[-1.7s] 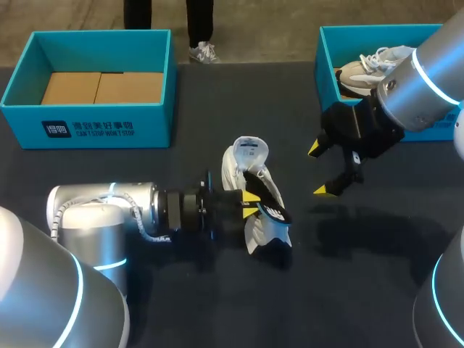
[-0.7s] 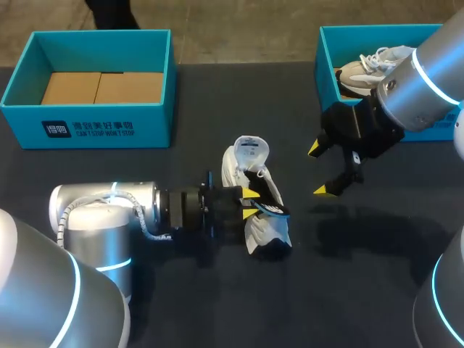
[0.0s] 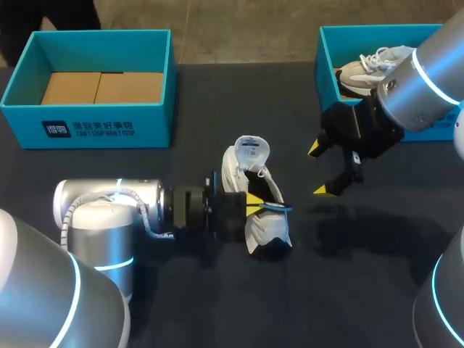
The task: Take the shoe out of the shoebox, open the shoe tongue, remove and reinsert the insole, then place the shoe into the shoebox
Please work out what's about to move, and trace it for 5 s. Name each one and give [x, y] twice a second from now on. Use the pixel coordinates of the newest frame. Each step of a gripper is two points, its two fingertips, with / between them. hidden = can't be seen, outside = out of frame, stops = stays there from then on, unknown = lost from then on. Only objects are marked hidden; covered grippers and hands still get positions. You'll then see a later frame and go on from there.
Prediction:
robot's left gripper: [263, 203]/[263, 205] [259, 201]/[259, 202] [263, 196]/[262, 208] [262, 204]/[262, 205] [260, 203]/[260, 205] [263, 195]/[261, 210] [261, 204]/[261, 206] [264, 187]/[261, 212] [260, 183]/[254, 204] [248, 192]/[248, 193] [245, 190]/[245, 190]
robot's right gripper: [318, 193]/[313, 158] [318, 193]/[313, 158] [318, 193]/[313, 158] [318, 193]/[313, 158] [318, 193]/[313, 158] [318, 193]/[313, 158] [318, 193]/[313, 158] [318, 193]/[313, 158] [318, 193]/[313, 158] [323, 190]/[318, 155] [350, 172]/[345, 135]

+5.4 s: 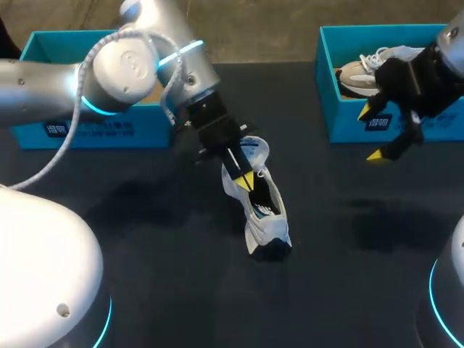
robot's left gripper: [250, 189]/[250, 189] [249, 191]/[249, 191] [249, 194]/[249, 194] [258, 195]/[258, 195] [260, 209]/[260, 209] [267, 218]/[266, 218] [264, 223]/[263, 223] [261, 227]/[260, 227] [265, 225]/[265, 225] [267, 220]/[266, 220] [263, 198]/[263, 198]
robot's right gripper: [371, 160]/[363, 124] [387, 151]/[376, 115] [398, 139]/[386, 103] [403, 135]/[391, 99] stops

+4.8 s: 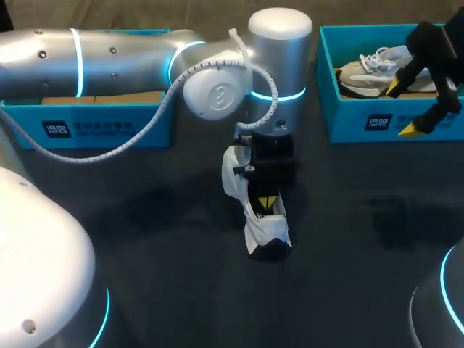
robot's left gripper: [266, 204]/[265, 204] [263, 193]/[259, 194] [268, 188]/[237, 193] [272, 182]/[235, 186] [272, 169]/[233, 170] [265, 141]/[225, 143] [250, 140]/[232, 140] [251, 152]/[237, 152] [261, 162]/[246, 162] [262, 174]/[247, 175] [260, 165]/[247, 166]

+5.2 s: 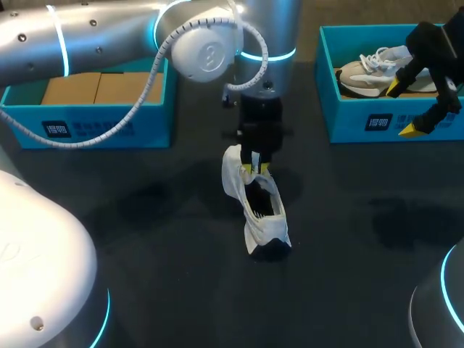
robot's left gripper: [258, 170]/[250, 171] [258, 186]/[249, 186] [261, 186]/[253, 187] [261, 180]/[250, 185] [264, 175]/[237, 194] [263, 176]/[236, 197] [258, 192]/[248, 224] [259, 198]/[256, 234] [268, 204]/[272, 239] [270, 215]/[275, 250] [265, 219]/[272, 253]

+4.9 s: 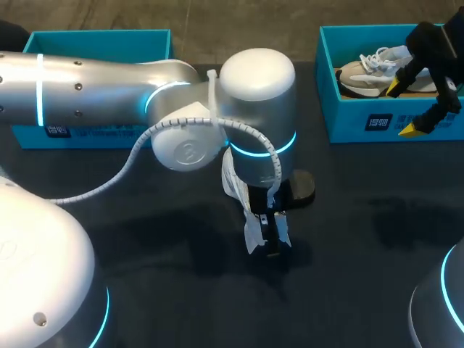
white sneaker with black heel: [257, 200] [257, 200] [256, 202] [248, 192] [240, 183] [232, 174] [226, 167] [208, 148] [188, 127] [166, 104] [144, 81]
black and blue insole: hidden [257, 203] [257, 204] [250, 196] [243, 188] [236, 181] [230, 174] [211, 155] [190, 132] [173, 115] hidden
robot's left gripper: [265, 218]/[273, 252] [268, 222]/[277, 256] [263, 231]/[269, 252] [265, 242]/[266, 246] [268, 236]/[269, 241] [261, 222]/[261, 227] [253, 218]/[253, 223] [240, 201]/[239, 206] [221, 175]/[219, 179] [175, 148]/[173, 152] [153, 126]/[151, 129]

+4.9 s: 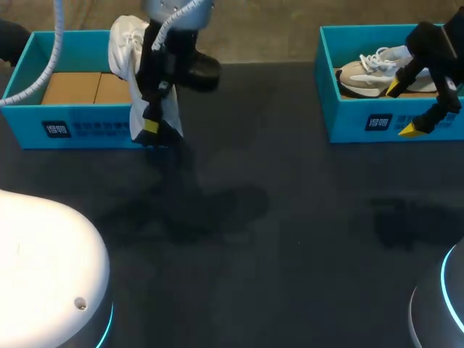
white sneaker with black heel: [144, 81] [145, 82] [134, 75] [116, 67] [70, 56] [25, 45] [21, 36] [27, 33] [31, 32] [34, 31] [47, 34]
robot's left gripper: [154, 127]/[152, 131] [153, 126]/[150, 129] [151, 126]/[149, 129] [117, 109]/[115, 112] [68, 90]/[65, 93] [21, 78]/[18, 80] [12, 67]/[9, 69] [20, 61]/[16, 63] [19, 60]/[15, 62] outside outside

